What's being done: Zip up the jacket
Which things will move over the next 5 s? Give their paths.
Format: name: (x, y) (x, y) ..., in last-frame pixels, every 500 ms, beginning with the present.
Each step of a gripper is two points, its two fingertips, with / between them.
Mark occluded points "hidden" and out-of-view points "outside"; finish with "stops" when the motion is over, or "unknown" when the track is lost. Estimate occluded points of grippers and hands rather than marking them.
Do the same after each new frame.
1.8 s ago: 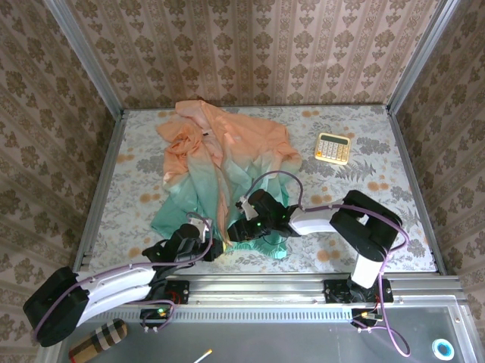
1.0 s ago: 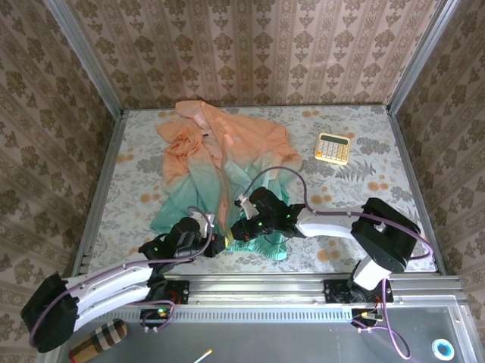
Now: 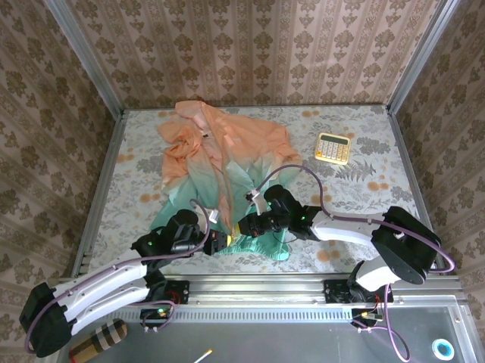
robot's left gripper: (229, 239)/(230, 239) (220, 231)/(228, 233) (219, 235)/(226, 234) (225, 231)/(229, 231) (227, 233)/(227, 233) (229, 239)/(229, 239) (226, 247)/(226, 247) stops
robot's right gripper: (237, 227)/(237, 227) (236, 222)/(236, 222) (236, 220)/(236, 220) (235, 218)/(235, 218) (235, 219)/(235, 219) (236, 223)/(236, 223) (239, 225)/(247, 222) (238, 239)/(244, 230) (232, 250)/(237, 239) (233, 246)/(236, 240) (238, 243)/(240, 240)

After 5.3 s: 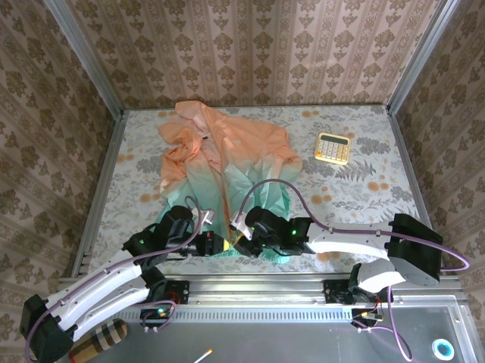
robot's left gripper: (227, 246)/(227, 246) (227, 246)/(227, 246) (226, 247)/(226, 247) (226, 246)/(226, 246) (225, 248)/(225, 248) (222, 249)/(222, 249) (217, 251)/(218, 251) stops
robot's right gripper: (237, 243)/(239, 238) (234, 242)/(237, 237) (235, 241)/(235, 241) (235, 238)/(235, 238) (235, 231)/(235, 231) (231, 219)/(231, 219) (229, 202)/(229, 202) (226, 185)/(226, 185) (224, 172)/(224, 172) (227, 153)/(227, 153) (237, 138)/(237, 138)

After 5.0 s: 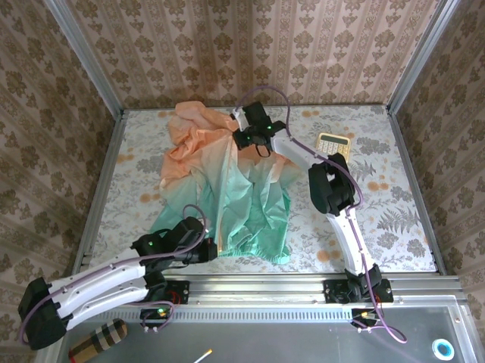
orange and teal jacket: (227, 182) (232, 184) (237, 184) (242, 183) stops
robot's left gripper: (216, 252)/(216, 252) (221, 253)/(221, 253) (220, 252)/(220, 252) (219, 253)/(219, 253) (216, 256)/(216, 256) (212, 252)/(212, 252) (194, 249)/(202, 248) (180, 224)/(196, 222) (144, 188)/(175, 189) (130, 175)/(161, 173) (140, 181)/(168, 181)
robot's right gripper: (237, 136)/(237, 136) (247, 125)/(247, 125) (255, 117)/(255, 117) (266, 106)/(266, 106) (282, 97)/(282, 97) (283, 96)/(283, 96) (284, 96)/(294, 97) (284, 110)/(296, 110) (306, 134)/(327, 133) (330, 164)/(360, 163) (329, 169)/(357, 169)

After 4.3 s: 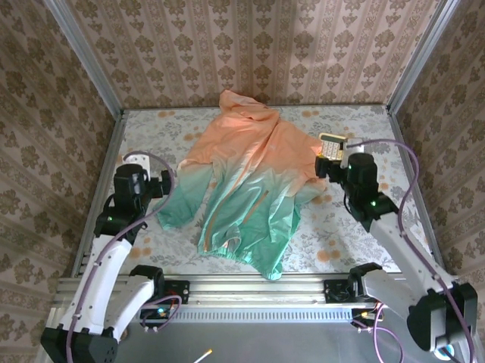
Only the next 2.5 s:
robot's left gripper: (132, 174)/(164, 172) (136, 179)/(165, 178) (145, 179)/(171, 179) (147, 175)/(172, 174) stops
robot's right gripper: (323, 156)/(353, 155) (331, 166)/(360, 166) (328, 165)/(357, 163) (324, 174)/(350, 173) (324, 168)/(349, 168) (323, 168)/(349, 168)

